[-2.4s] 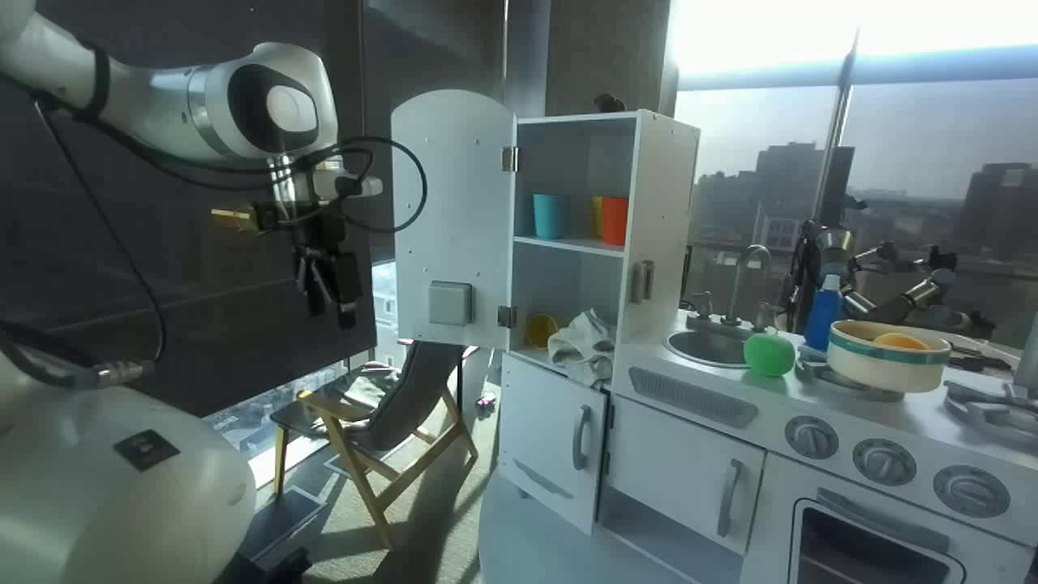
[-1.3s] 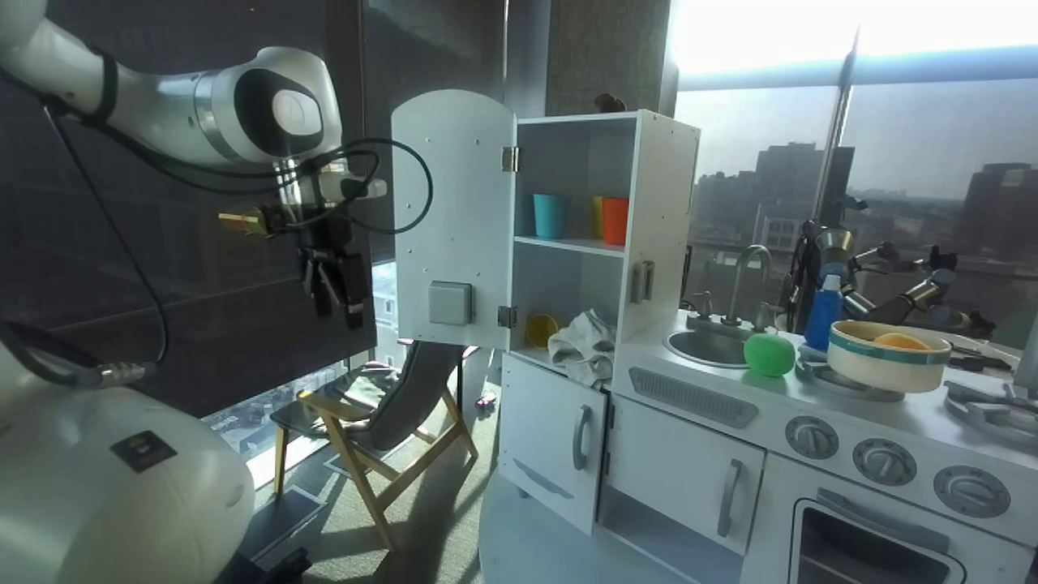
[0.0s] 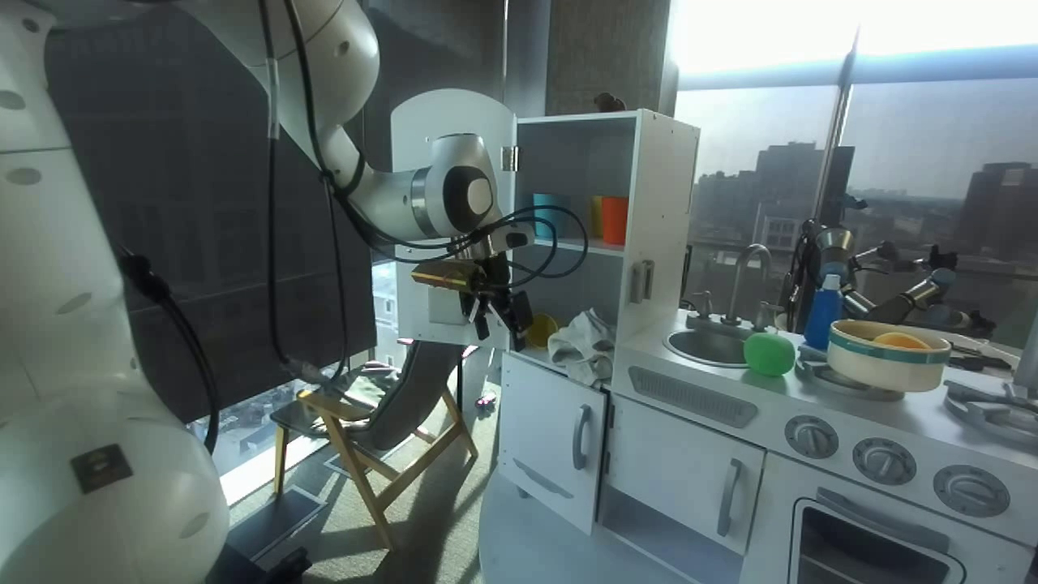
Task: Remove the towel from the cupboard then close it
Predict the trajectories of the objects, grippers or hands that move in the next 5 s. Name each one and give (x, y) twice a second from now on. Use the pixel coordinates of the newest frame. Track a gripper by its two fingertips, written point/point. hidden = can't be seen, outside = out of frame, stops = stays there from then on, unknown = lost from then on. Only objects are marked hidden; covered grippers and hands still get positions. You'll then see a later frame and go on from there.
white towel: (584, 347) (584, 347) (584, 347) (584, 347) (584, 347) (585, 349) (585, 351) (583, 349) (581, 347) (553, 355) (543, 366)
gripper: (521, 349)/(486, 339) (527, 361)/(489, 353) (555, 361)/(517, 354) (587, 347)/(549, 341) (598, 343)/(561, 335) (598, 347)/(559, 339) (600, 373)/(580, 369) (590, 371)/(587, 370) (582, 352)/(578, 352) (545, 361)/(542, 361) (542, 344)/(539, 342)

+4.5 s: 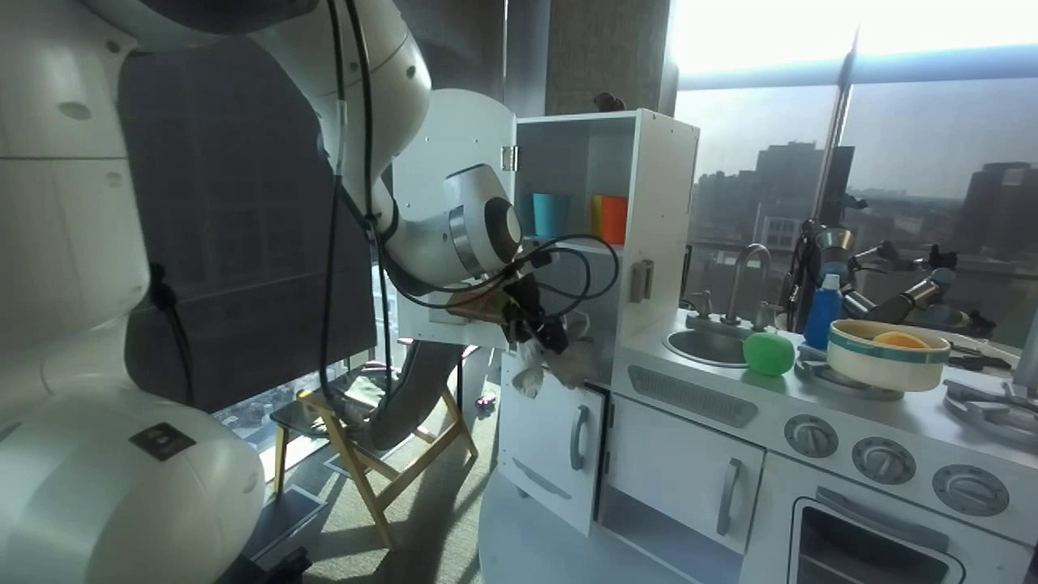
white towel: (555, 354) (540, 369) (589, 326) (637, 304) (671, 315) (685, 332) (689, 340) (685, 354) (682, 368) stops
gripper: (548, 360)/(544, 360) (540, 346)/(537, 345) (600, 275)/(598, 273) (644, 228)/(642, 227) (685, 243)/(682, 242) (708, 266)/(703, 266) (710, 283)/(706, 283) (711, 288)/(705, 287) (720, 299)/(689, 294) (719, 296)/(676, 291) (651, 351)/(610, 342)

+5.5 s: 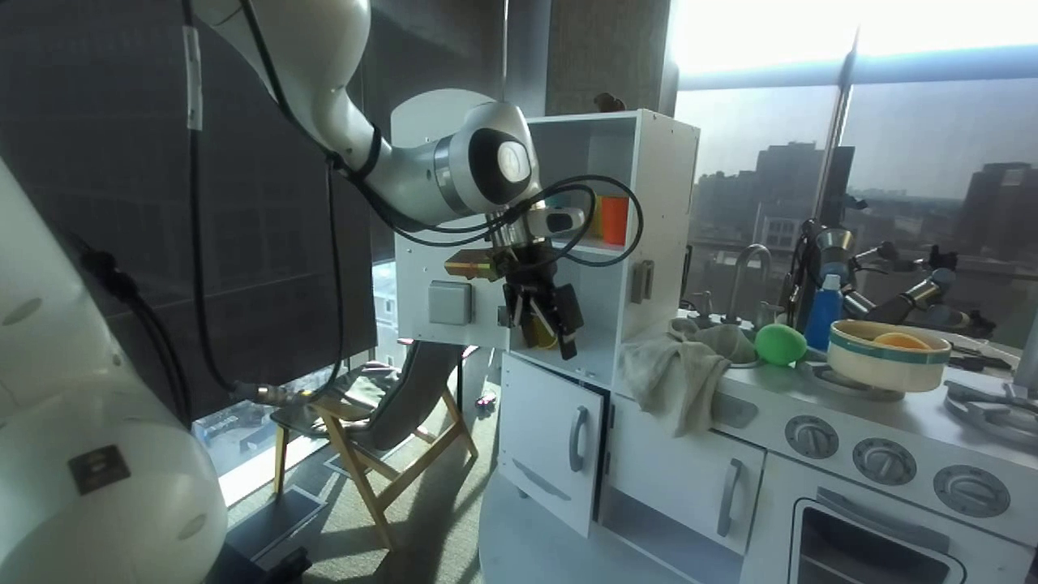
gripper: (571, 356)/(536, 347) (550, 358)/(515, 348) (474, 326)/(438, 321) (428, 283)/(389, 285) (410, 264)/(365, 268) (395, 276)/(351, 282) (365, 283)/(320, 288) (362, 275)/(321, 281) (380, 258)/(343, 270) (412, 249)/(384, 273) (431, 261)/(406, 290)

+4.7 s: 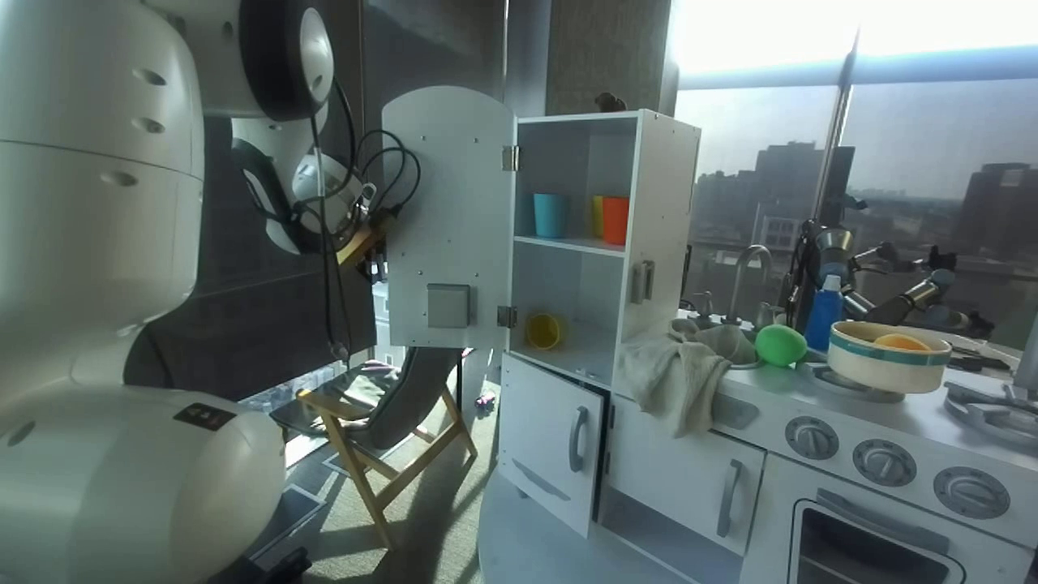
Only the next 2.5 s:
white arched cupboard door: (449, 221) (447, 223) (455, 228) (492, 237) (547, 239) (565, 236)
gripper: (423, 256)/(397, 283) (436, 258)/(413, 288) (434, 255)/(412, 286) (467, 259)/(447, 288) (484, 273)/(463, 298) (566, 289)/(535, 299)

